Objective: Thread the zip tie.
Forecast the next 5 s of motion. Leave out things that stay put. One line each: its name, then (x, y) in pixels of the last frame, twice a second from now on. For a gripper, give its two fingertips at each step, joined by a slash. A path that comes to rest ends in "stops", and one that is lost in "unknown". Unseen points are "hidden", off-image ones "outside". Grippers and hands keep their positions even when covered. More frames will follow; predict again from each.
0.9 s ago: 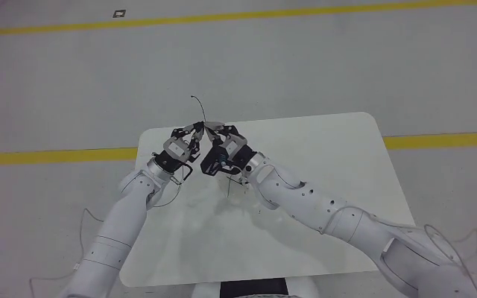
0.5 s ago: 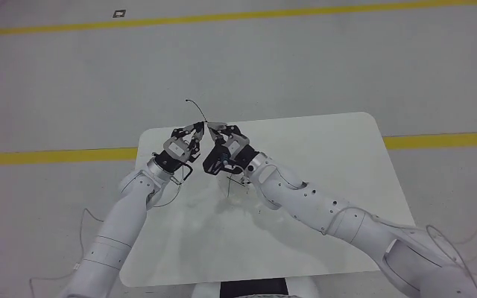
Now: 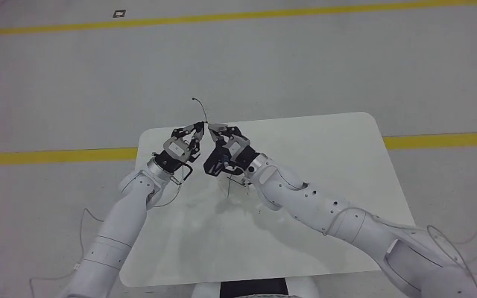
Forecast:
black zip tie: (203, 111) (205, 117) (207, 121) (209, 126) (212, 130) (214, 132) (216, 134) (216, 135) (213, 132) stops
robot's right gripper: (209, 125)/(210, 124) (212, 128)/(213, 127) (215, 131)/(216, 131) (219, 135)/(220, 134) (221, 139)/(221, 138) (224, 141)/(224, 141) (225, 143)/(225, 143) (226, 144)/(226, 144) (227, 146)/(228, 145) (232, 142)/(237, 135) (239, 150)/(270, 118)

